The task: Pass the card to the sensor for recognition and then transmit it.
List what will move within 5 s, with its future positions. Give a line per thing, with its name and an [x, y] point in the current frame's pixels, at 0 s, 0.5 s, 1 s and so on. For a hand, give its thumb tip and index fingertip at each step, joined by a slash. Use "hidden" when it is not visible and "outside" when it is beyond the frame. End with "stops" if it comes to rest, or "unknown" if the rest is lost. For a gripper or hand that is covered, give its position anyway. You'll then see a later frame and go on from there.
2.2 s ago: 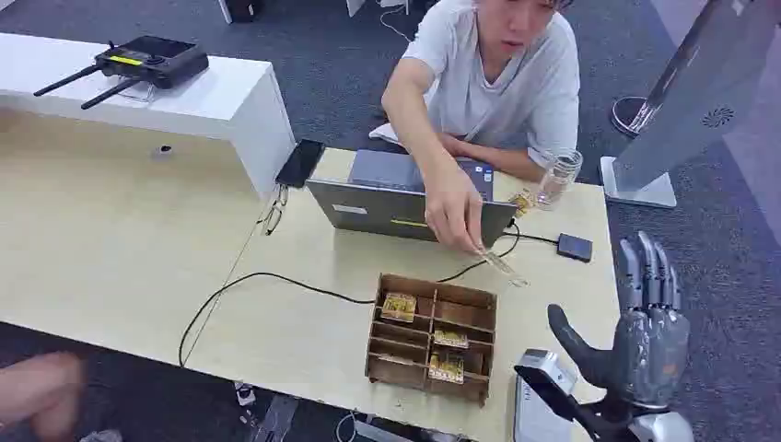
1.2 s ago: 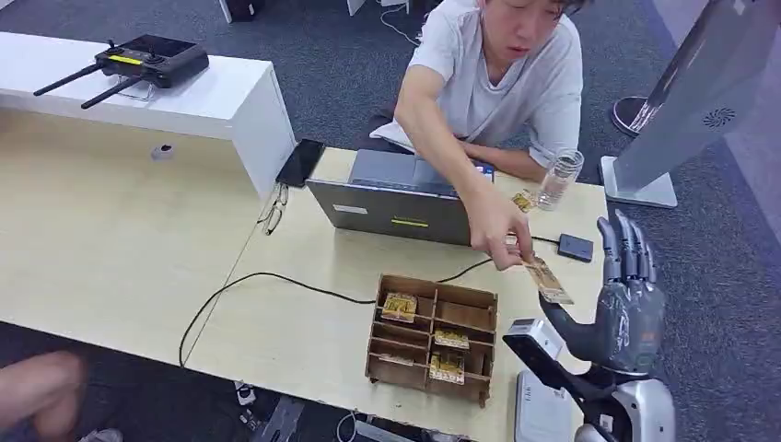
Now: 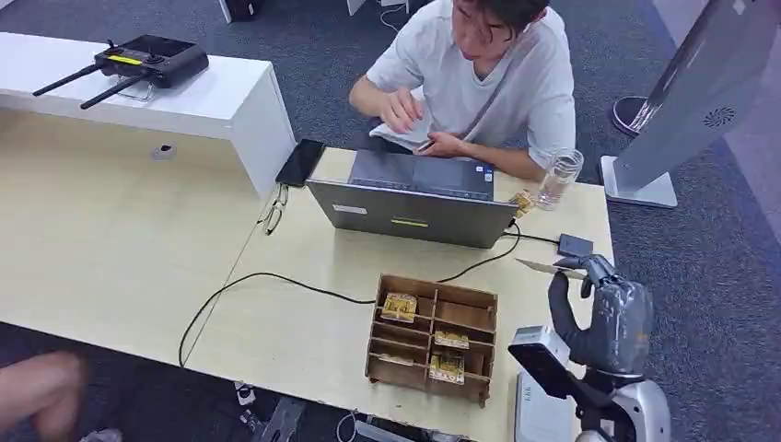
yellow-brown card: [552, 269] [561, 330] [570, 391] [593, 402] [571, 409] [570, 401] [569, 393] [567, 385] [567, 378] [568, 365] [572, 327]
robot hand: [560, 274]/[556, 263] [574, 332]/[570, 317] [587, 391]/[583, 372] [610, 402]/[608, 383] [585, 410]/[591, 387] [582, 405]/[585, 381] [580, 399]/[578, 374] [578, 393]/[572, 368] [574, 384]/[570, 361] [573, 370]/[569, 350] [582, 332]/[576, 317]
human hand on the left: [421, 115]/[412, 127] [432, 134]/[423, 146] [443, 154]/[433, 165] [442, 154]/[430, 166] [443, 153]/[432, 162] [441, 146]/[429, 157] [438, 140]/[425, 151] [436, 133]/[422, 145] [438, 132]/[423, 146] [440, 128]/[423, 144] [438, 114]/[419, 132]

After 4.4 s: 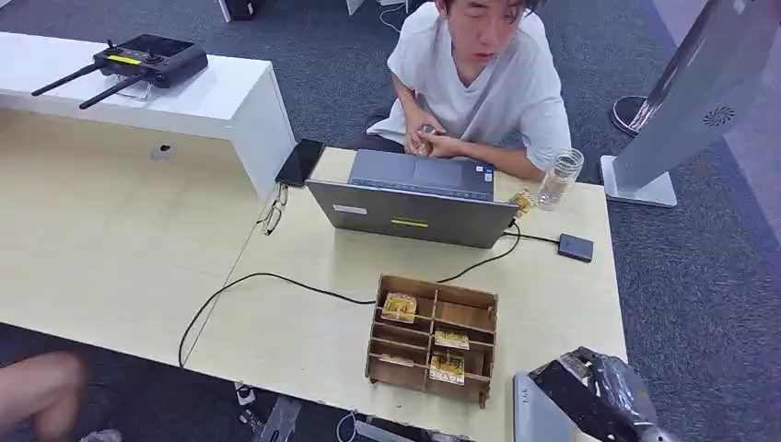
yellow-brown card: [567, 372] [571, 334] [574, 294] [572, 249] [552, 231] [500, 196] [447, 161] [418, 139] [423, 136] stops
robot hand: [571, 377]/[567, 357] [580, 339]/[574, 324] [587, 298]/[581, 287] [586, 252]/[581, 240] [564, 247]/[564, 228] [533, 272]/[548, 228] [502, 296]/[532, 227] [474, 321]/[510, 236] [451, 343]/[479, 259] [444, 354]/[464, 272] [447, 360]/[464, 282]
human hand on the left: [441, 131]/[423, 147] [439, 116]/[419, 134] [452, 118]/[431, 146] [518, 181]/[499, 234] [529, 223]/[534, 237] [484, 188]/[485, 200] [439, 153]/[436, 164] [418, 130]/[410, 143] [433, 127]/[419, 145] [439, 129]/[421, 147] [439, 129]/[420, 145]
human hand on the right: [420, 136]/[419, 151] [429, 139]/[423, 152] [436, 142]/[426, 153] [436, 142]/[425, 152] [432, 141]/[419, 151] [425, 138]/[416, 150] [419, 136]/[413, 149] [415, 135]/[412, 150] [415, 138]/[416, 152] [416, 143]/[420, 154] [416, 147]/[422, 154]

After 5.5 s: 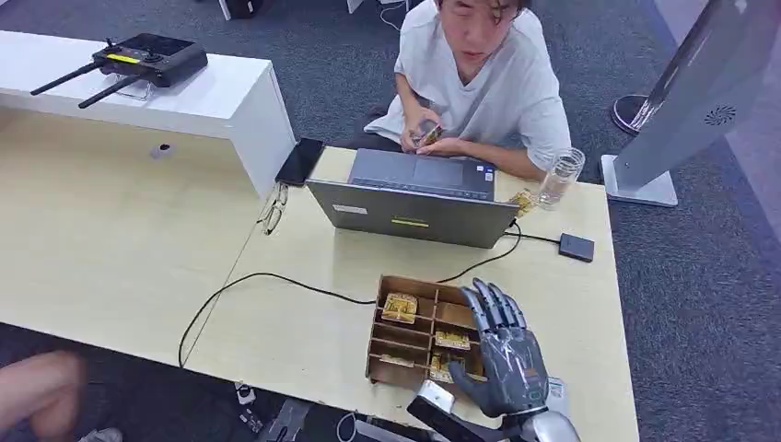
robot hand: [453, 364]/[464, 289] [457, 363]/[463, 294] [458, 358]/[459, 312] [456, 352]/[455, 335] [453, 352]/[453, 331] [453, 352]/[453, 332] [451, 352]/[451, 335] stops

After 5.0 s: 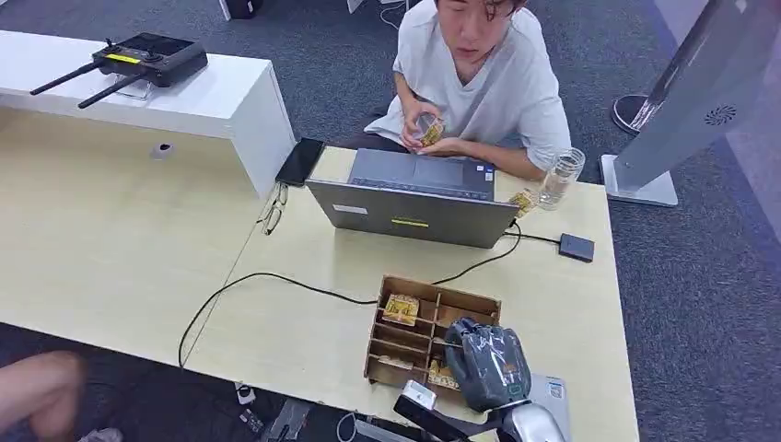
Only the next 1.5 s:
yellow packet: [450, 341] [449, 332] [453, 314] [463, 299]
robot hand: [450, 348]/[447, 337] [451, 339]/[448, 328] [457, 324]/[455, 314] [469, 310]/[469, 302]
human hand on the left: [439, 116]/[417, 134] [438, 118]/[418, 136] [433, 124]/[413, 141] [425, 110]/[412, 129]

